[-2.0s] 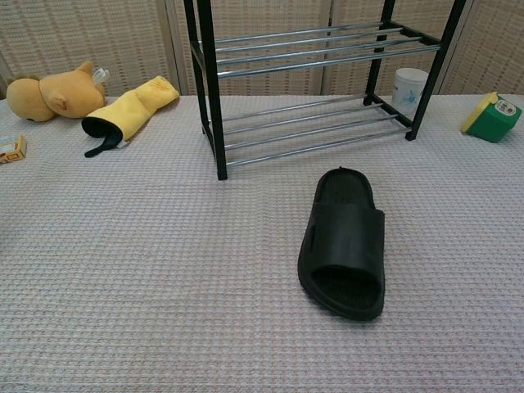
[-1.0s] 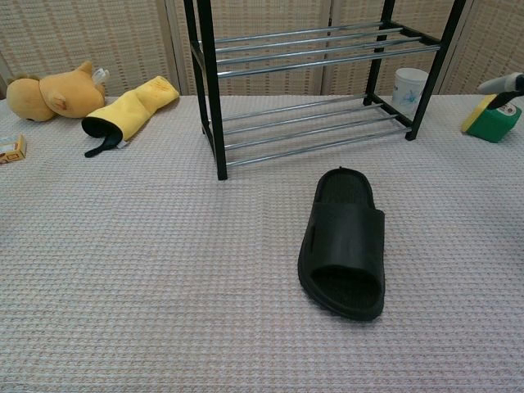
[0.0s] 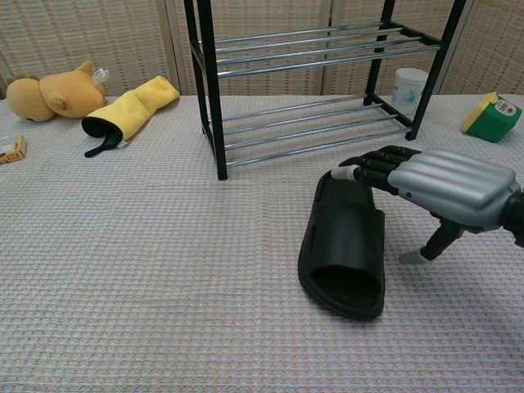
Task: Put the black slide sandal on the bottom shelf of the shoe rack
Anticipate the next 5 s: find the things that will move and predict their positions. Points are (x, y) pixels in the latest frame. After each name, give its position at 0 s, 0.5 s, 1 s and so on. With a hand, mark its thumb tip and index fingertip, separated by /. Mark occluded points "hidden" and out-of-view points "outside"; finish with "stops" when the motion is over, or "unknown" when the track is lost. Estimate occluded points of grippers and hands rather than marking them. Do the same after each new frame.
black slide sandal: (343, 244) (309, 241) (308, 239) (308, 239) (308, 239) (307, 239) (303, 222) (348, 165) (352, 139) (338, 126) (331, 117)
silver five-fingered robot hand: (400, 259)/(332, 174) (326, 264)/(260, 174) (349, 235)/(282, 145) (384, 221)/(316, 157) (380, 232)/(313, 175) (382, 229)/(316, 184) (379, 213)/(328, 177) (412, 182)/(379, 133) (408, 162)/(386, 117) (381, 151)/(371, 110) (369, 143)/(368, 104)

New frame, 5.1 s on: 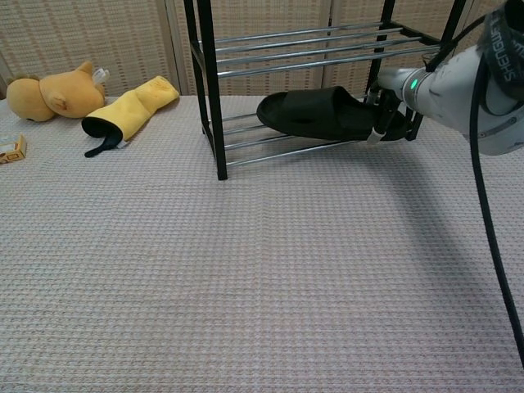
black slide sandal: (331, 116) (321, 113) (306, 123) (305, 124) (305, 120) (303, 119) (304, 118) (304, 118) (304, 116) (305, 112) (305, 111)
silver five-fingered robot hand: (368, 142)/(368, 103) (355, 142)/(360, 102) (346, 130)/(349, 86) (357, 138)/(354, 95) (369, 148)/(355, 104) (365, 155)/(343, 111) (355, 152)/(334, 103) (369, 142)/(348, 97) (371, 149)/(345, 106) (371, 156)/(339, 110) (406, 143)/(373, 89)

